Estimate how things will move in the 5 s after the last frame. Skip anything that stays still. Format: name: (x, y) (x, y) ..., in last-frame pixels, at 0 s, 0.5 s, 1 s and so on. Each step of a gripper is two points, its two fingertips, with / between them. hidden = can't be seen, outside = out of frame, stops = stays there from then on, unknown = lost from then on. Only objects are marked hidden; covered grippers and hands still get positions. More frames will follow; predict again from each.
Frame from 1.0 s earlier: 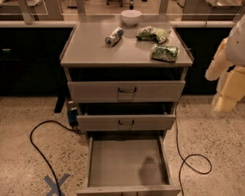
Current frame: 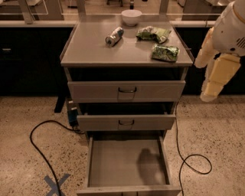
robot gripper: (207, 99)/(199, 65) (197, 79)/(190, 50) (192, 68)/(187, 40) (187, 61)/(184, 34) (184, 52)/(184, 27) (181, 47)/(183, 22) (177, 48)/(180, 24) (173, 51)/(175, 28) (170, 53)/(171, 32) (169, 56)/(170, 35) (168, 59)/(170, 38)

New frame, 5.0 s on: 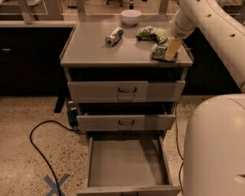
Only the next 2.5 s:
green soda can: (165, 53) (165, 53) (165, 52) (164, 50) (163, 45) (163, 42)
robot gripper: (168, 59)/(170, 38) (166, 62)/(167, 42) (166, 61)/(167, 43) (166, 57)/(165, 41) (167, 50)/(161, 33) (167, 45)/(159, 28)

